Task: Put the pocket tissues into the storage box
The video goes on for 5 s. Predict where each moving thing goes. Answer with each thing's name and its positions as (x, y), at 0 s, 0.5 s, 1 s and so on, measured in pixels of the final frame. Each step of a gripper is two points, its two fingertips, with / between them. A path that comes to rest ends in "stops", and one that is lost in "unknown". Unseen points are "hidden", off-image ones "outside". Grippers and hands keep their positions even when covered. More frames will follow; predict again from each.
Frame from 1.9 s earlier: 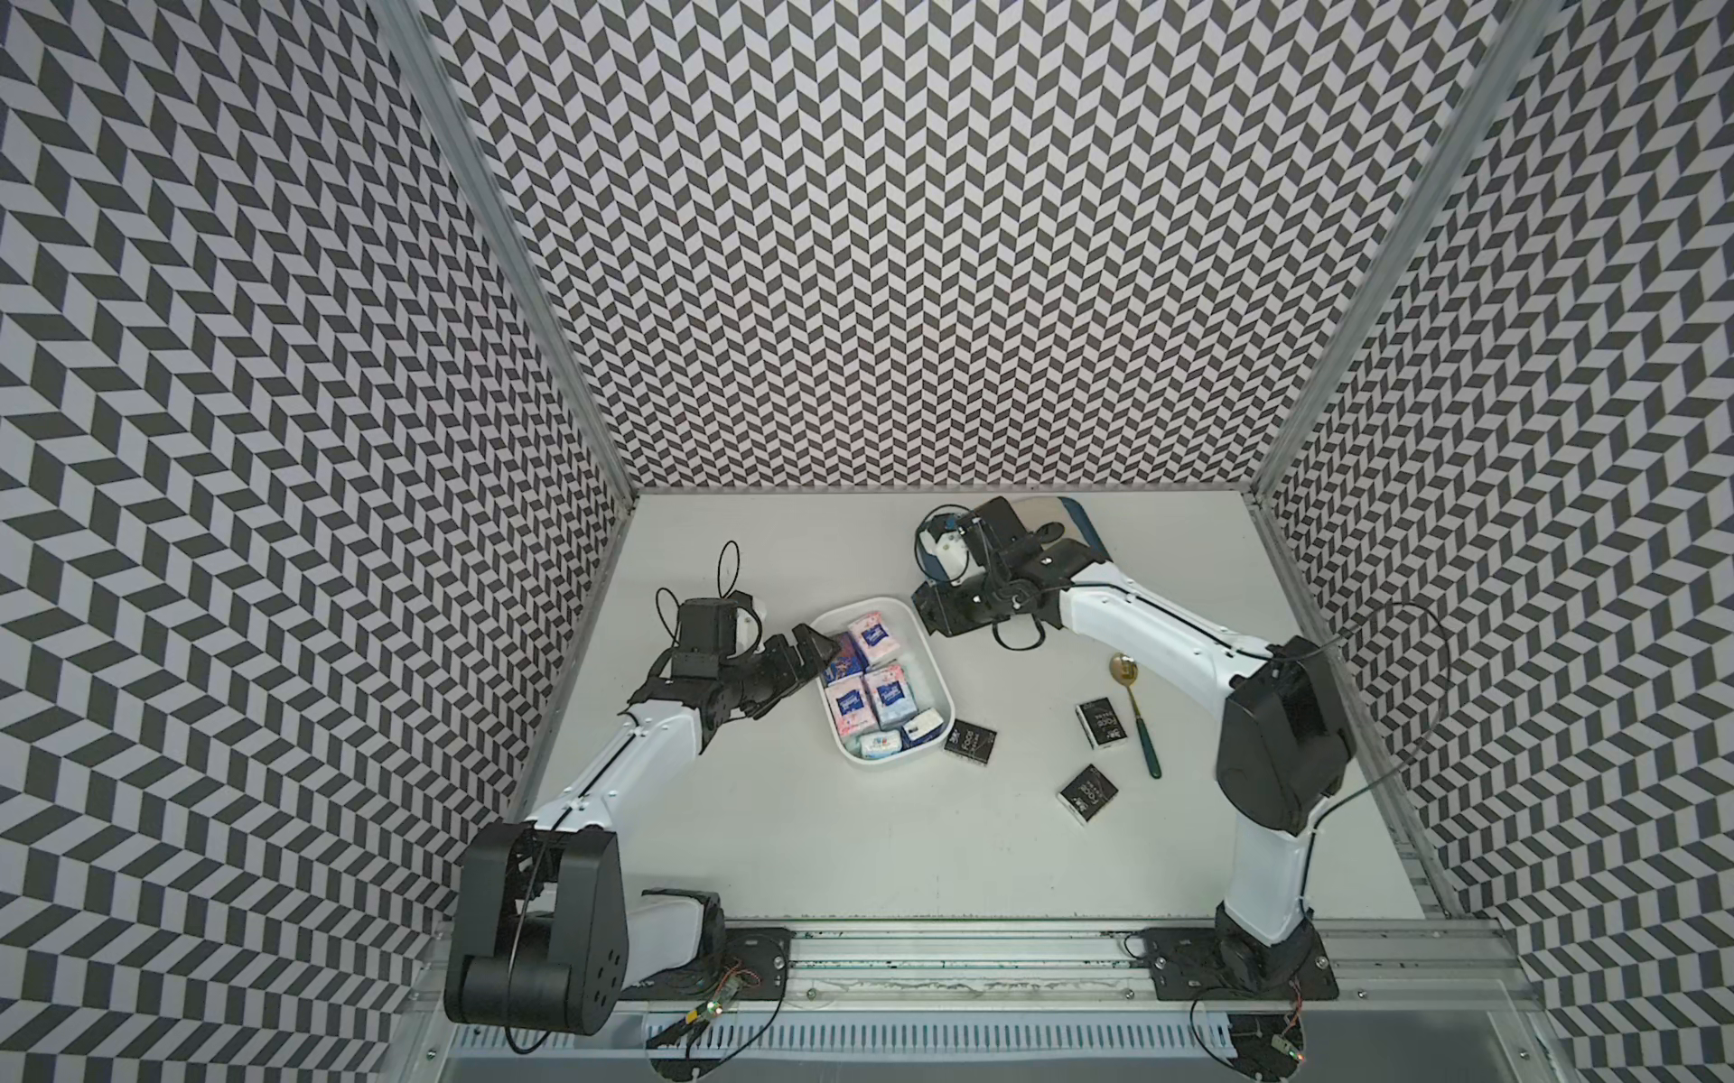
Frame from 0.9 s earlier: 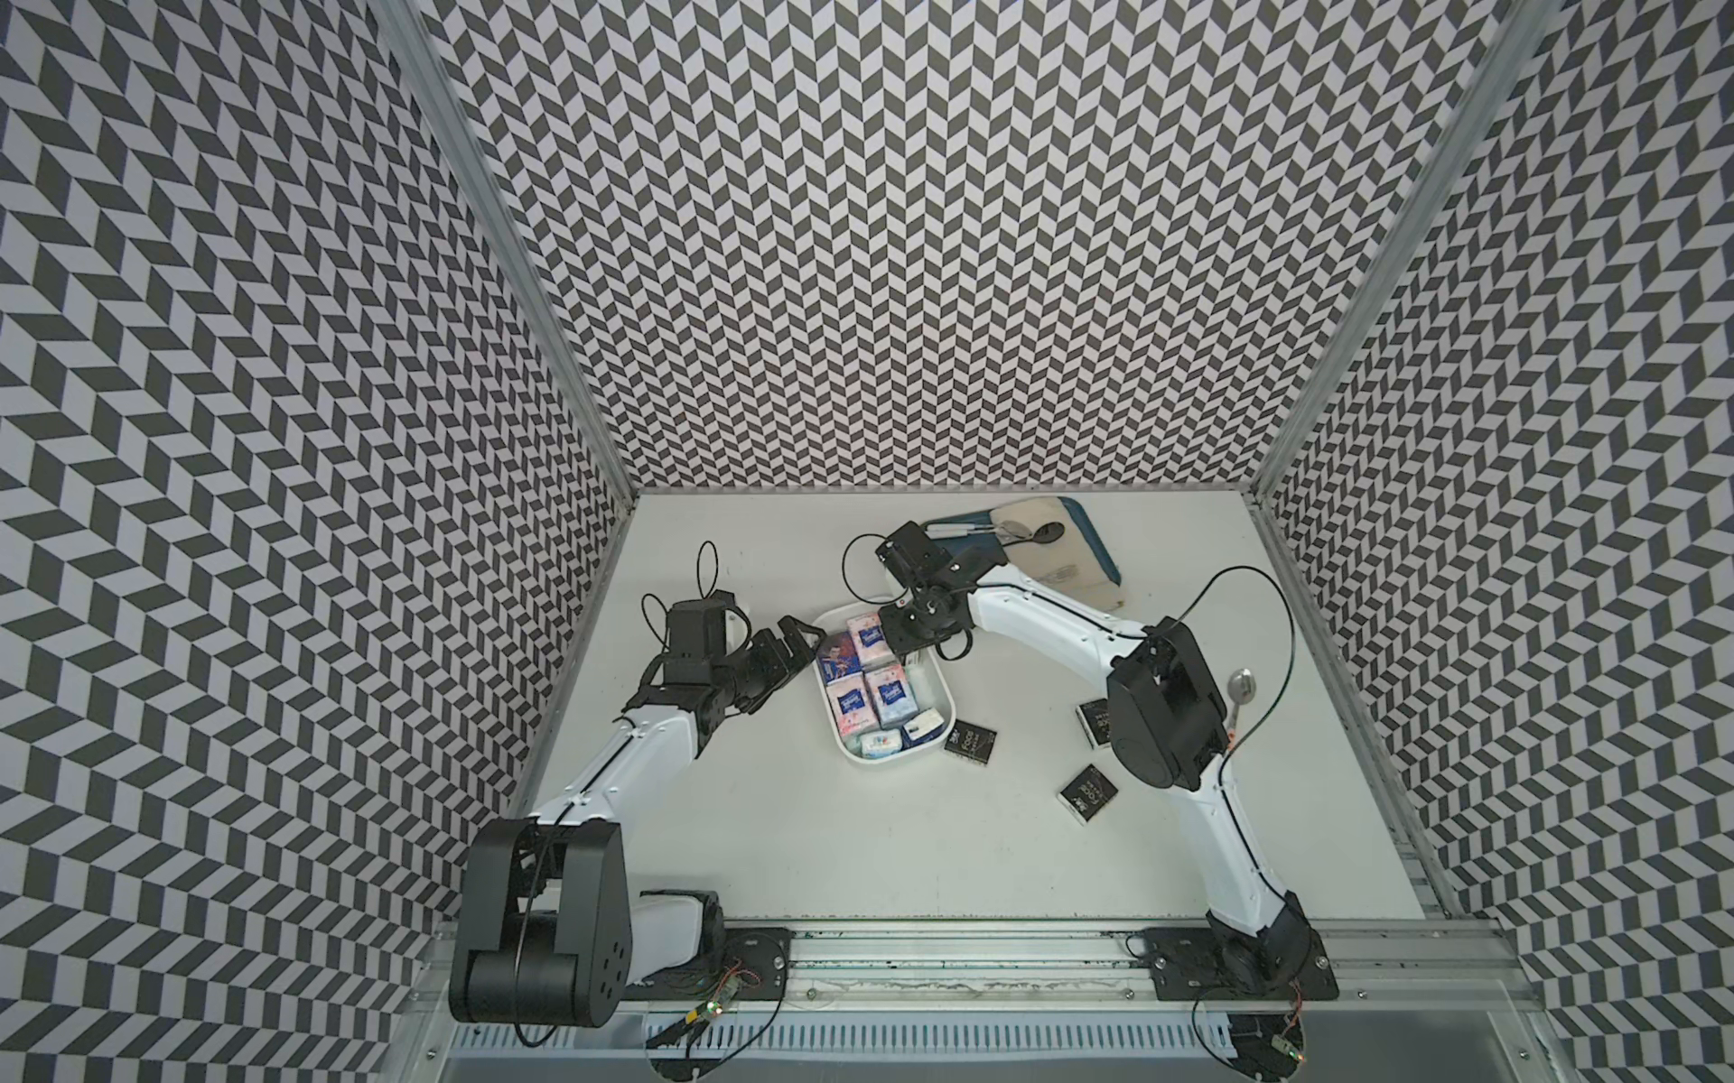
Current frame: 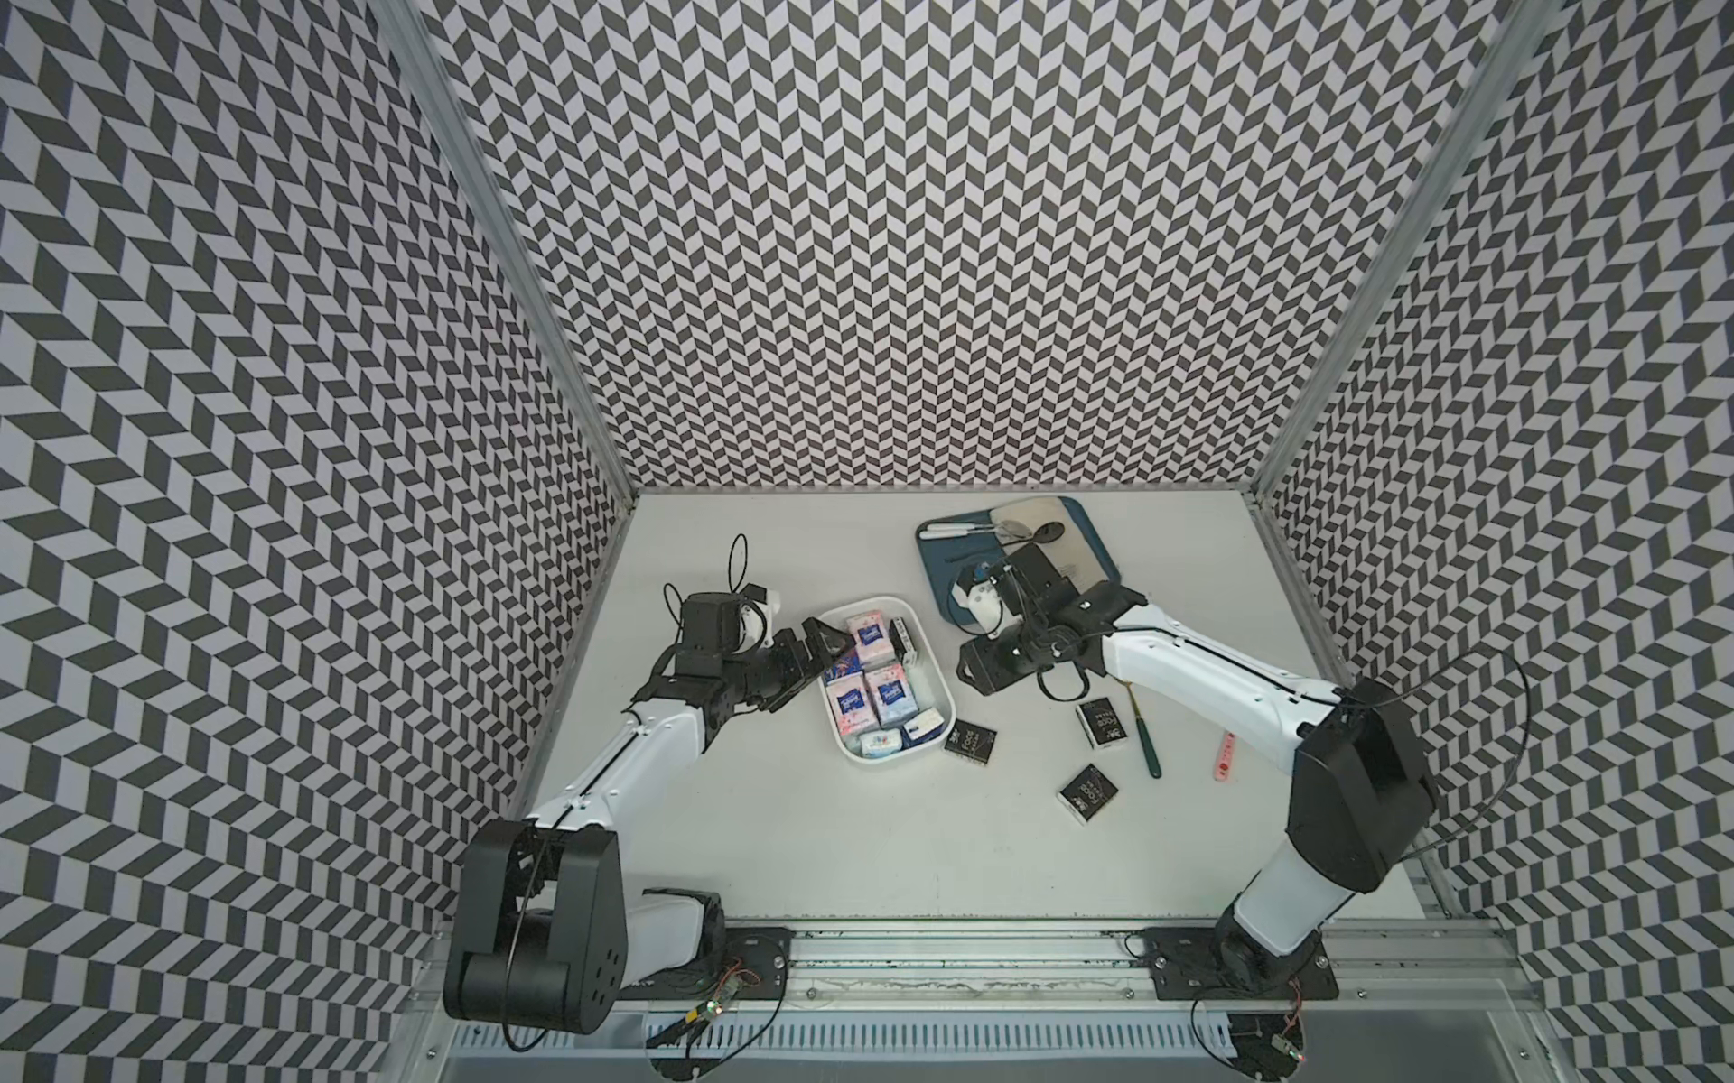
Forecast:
black pocket tissue pack: (970, 742) (970, 742) (975, 747) (980, 745) (986, 729) (961, 697) (922, 666) stops
robot's left gripper: (813, 673)/(853, 640) (812, 673)/(853, 641) (812, 673)/(853, 641) (812, 672)/(853, 640) (810, 670)/(851, 638) (811, 671)/(851, 640) (809, 671)/(849, 639) (806, 671)/(846, 639) (806, 670)/(846, 639) (854, 650)/(900, 629) (897, 662)/(949, 649)
robot's right gripper: (958, 676)/(985, 662) (963, 731)/(999, 707) (955, 747)/(989, 718) (962, 762)/(993, 733) (977, 748)/(983, 743) (947, 656)/(955, 652) (919, 680)/(927, 677) (912, 680)/(930, 674) (918, 653)/(946, 643) (1053, 658)/(1086, 658) (1088, 710)/(1129, 716)

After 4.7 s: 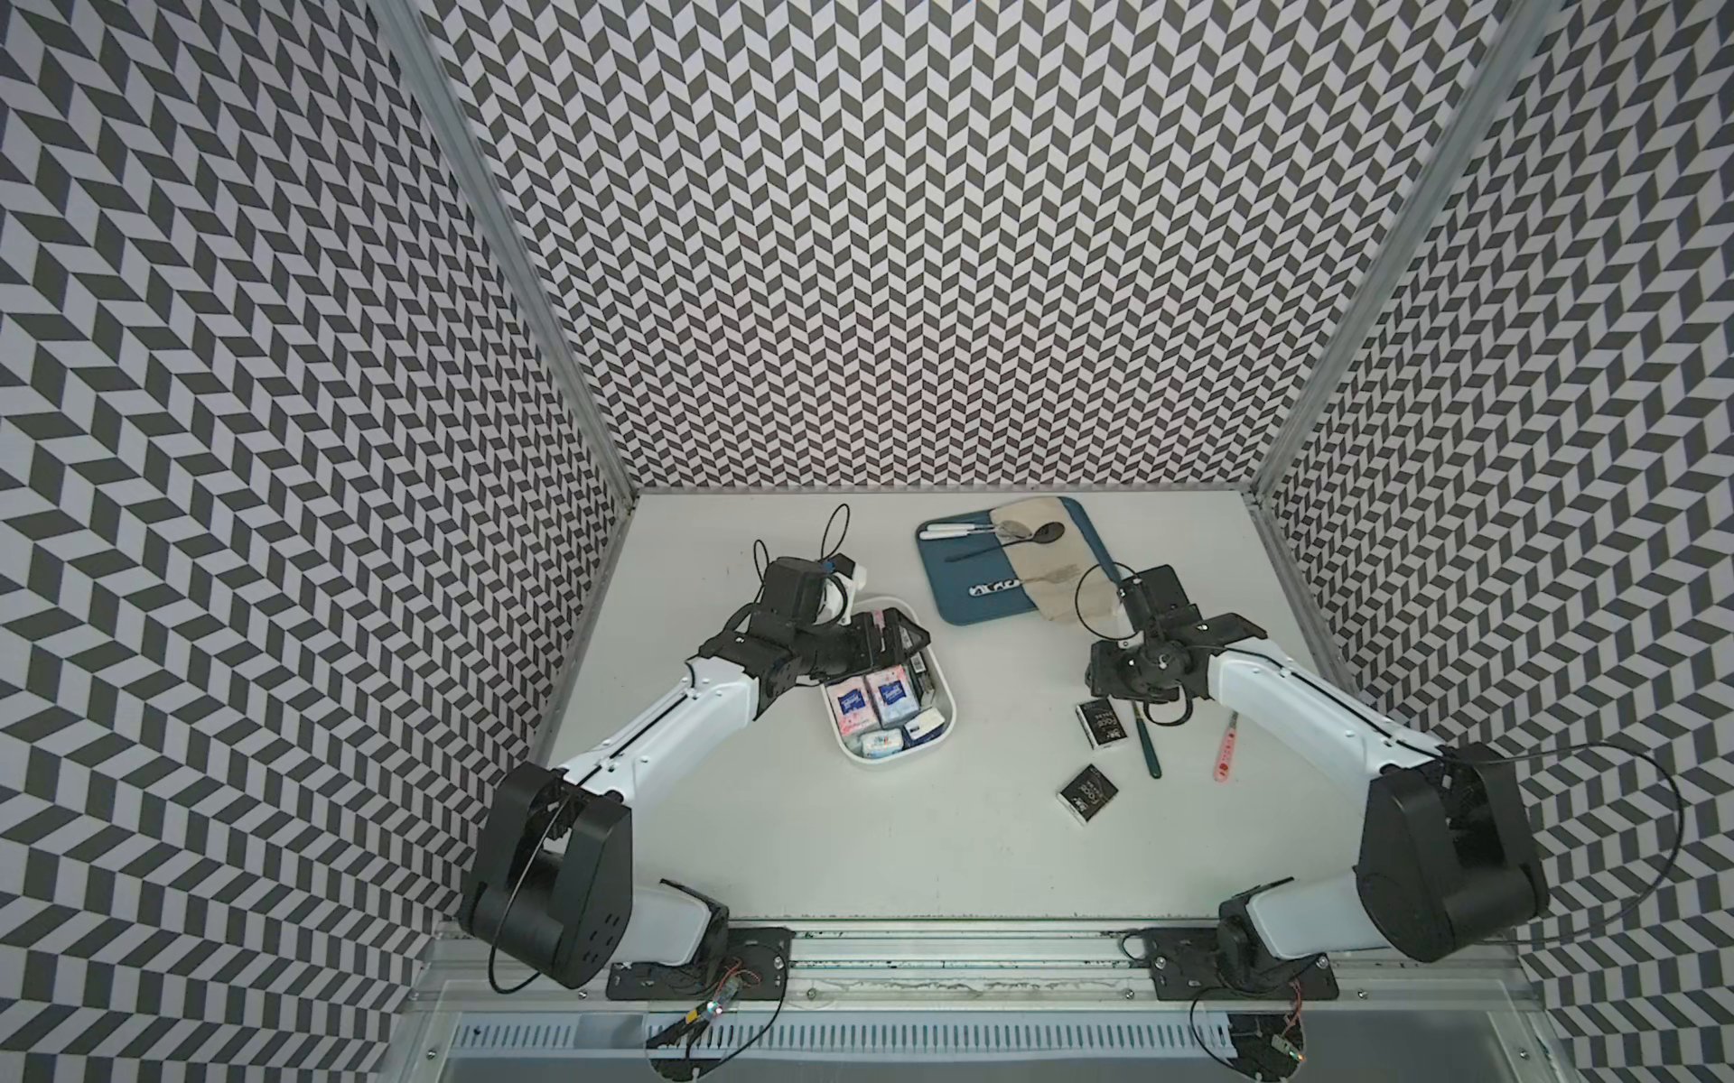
black pocket tissue pack: (1100, 723) (1100, 723) (1100, 723) (1102, 718) (1084, 679) (994, 646) (913, 634) (898, 634) stops
robot's left gripper: (880, 655)/(929, 638) (905, 663)/(959, 653) (908, 667)/(963, 659) (906, 667)/(962, 659) (889, 657)/(943, 646) (784, 669)/(826, 633) stops
robot's right gripper: (1085, 679)/(1120, 683) (1081, 714)/(1123, 719) (1086, 720)/(1127, 724) (1082, 722)/(1121, 726) (1087, 705)/(1097, 706) (972, 642)/(981, 641) (902, 635)/(911, 632) (889, 643)/(898, 640) (891, 638)/(900, 635) (884, 630)/(909, 621) (888, 633)/(895, 631)

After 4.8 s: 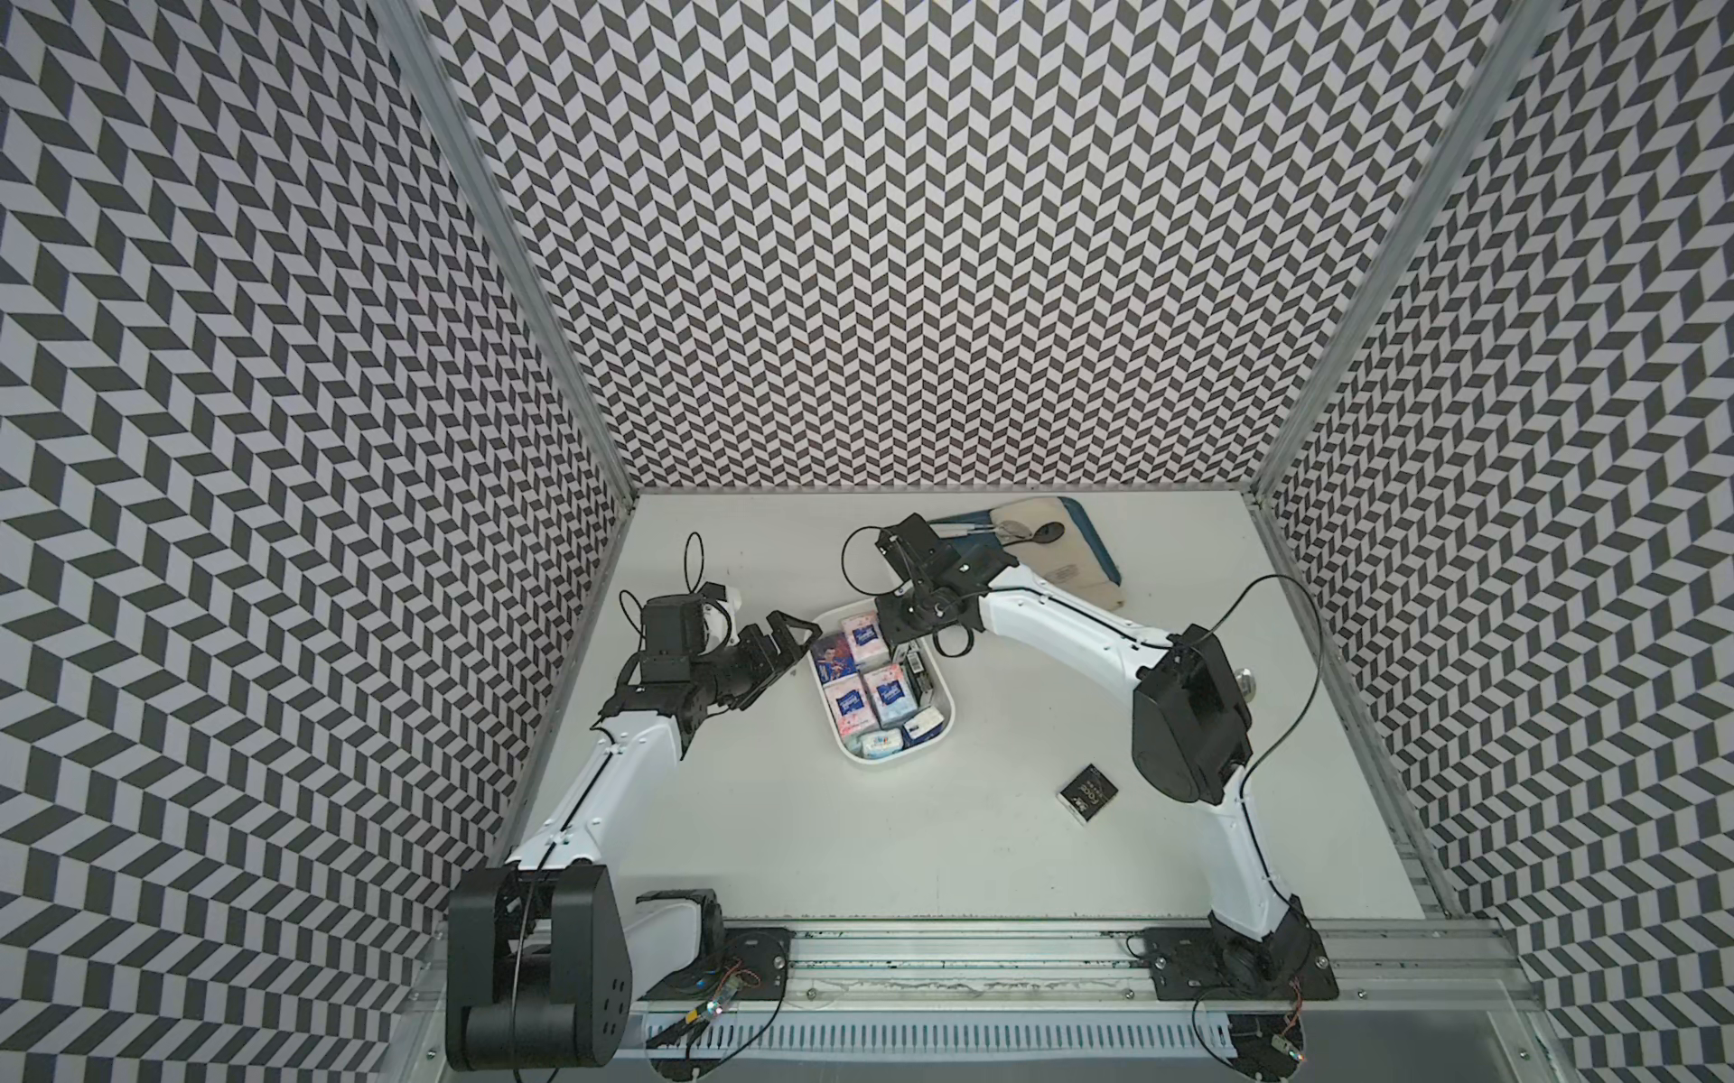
black pocket tissue pack: (1087, 793) (1087, 793) (1087, 793) (1087, 793) (1085, 793) (1078, 790) (1070, 788) (1057, 780) stops
robot's left gripper: (780, 666)/(818, 629) (780, 665)/(818, 629) (822, 639)/(871, 620) (836, 647)/(889, 635) (835, 646)/(888, 634) (835, 646)/(887, 635) (828, 645)/(882, 634) (826, 652)/(879, 640) stops
robot's right gripper: (890, 622)/(899, 619) (885, 634)/(897, 631) (959, 646)/(997, 643) (1061, 746)/(1108, 768) (1072, 799)/(1117, 829) (1074, 789)/(1112, 818) (1056, 769)/(1092, 794) (1035, 741)/(1074, 759) (1047, 766)/(1088, 767) (1040, 791)/(1082, 785) (1042, 787)/(1070, 781)

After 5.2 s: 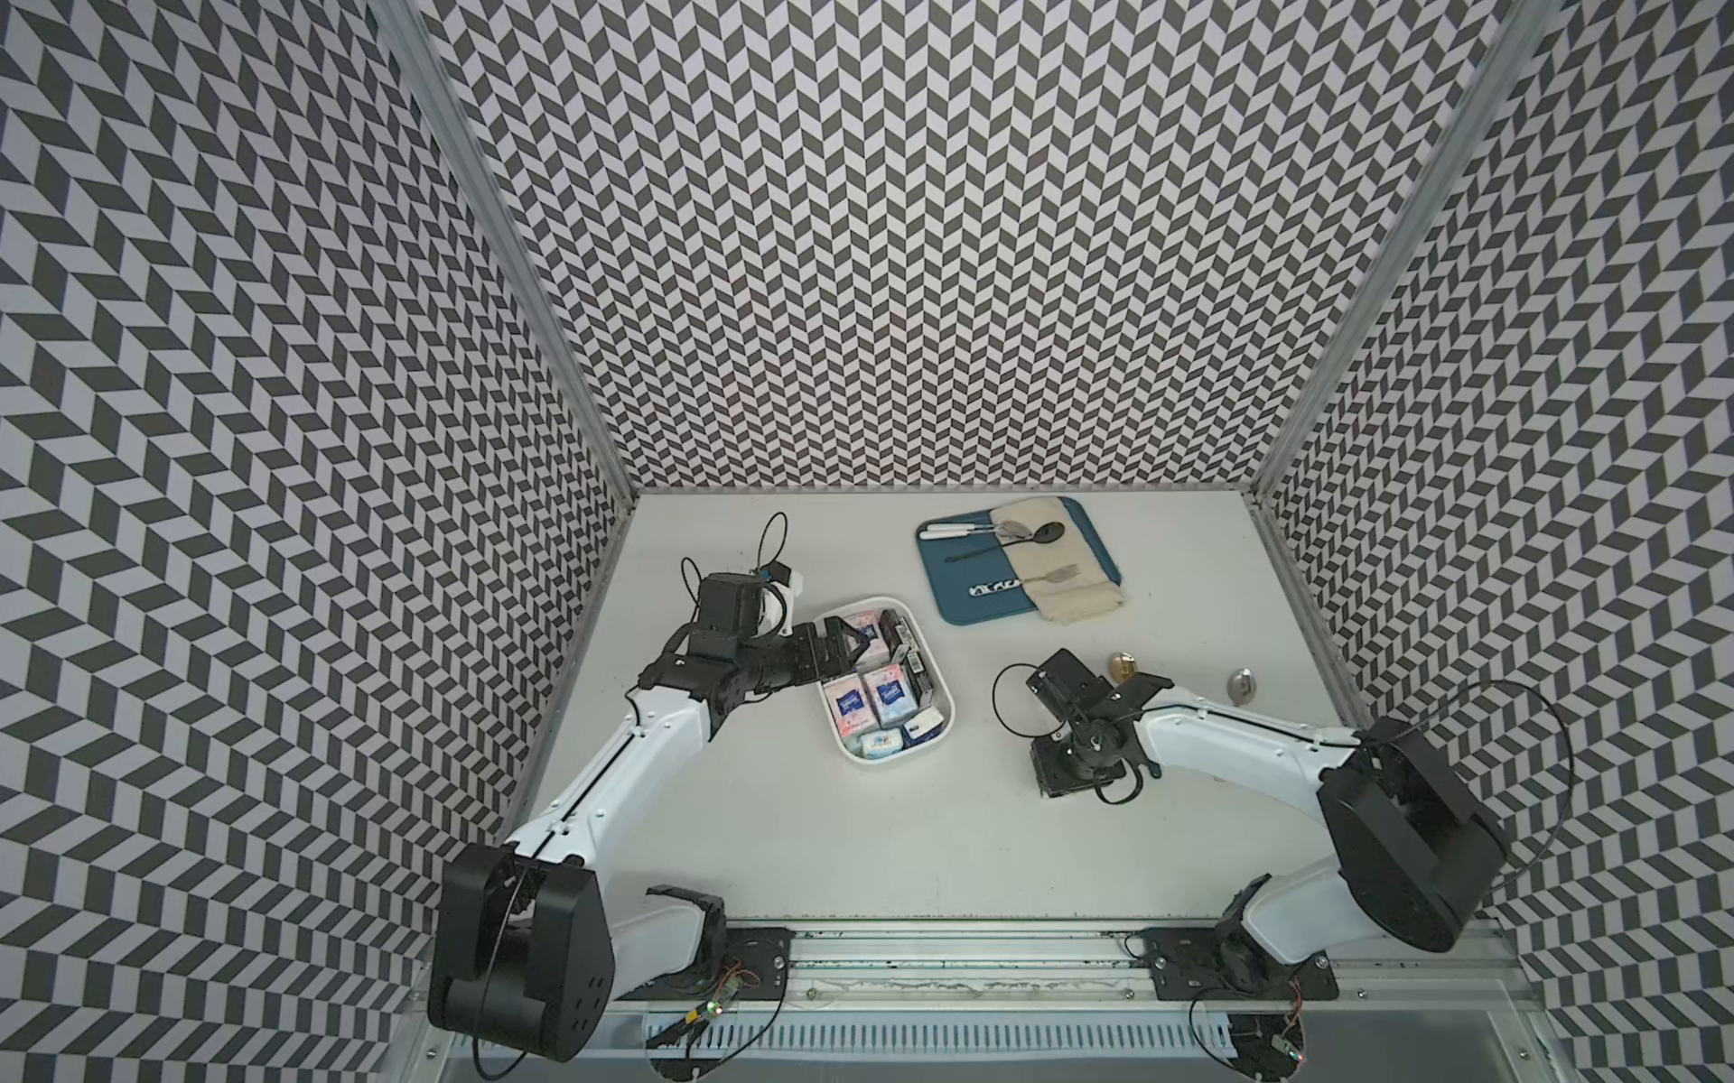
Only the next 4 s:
black pocket tissue pack: (1054, 769) (1021, 701) (942, 679) (920, 676) stops
robot's left gripper: (815, 657)/(867, 641) (807, 658)/(858, 640) (781, 664)/(828, 640) (786, 681)/(831, 655) (789, 681)/(832, 654) (776, 663)/(822, 636) (702, 604)/(764, 587) (694, 634)/(759, 626) (695, 628)/(763, 624)
robot's right gripper: (1041, 783)/(1067, 778) (1005, 712)/(1029, 708) (924, 691)/(946, 685) (908, 681)/(930, 673) (902, 687)/(936, 674) (939, 636)/(985, 623) (1161, 636)/(1213, 643) (1147, 628)/(1214, 633) (1144, 616)/(1211, 617)

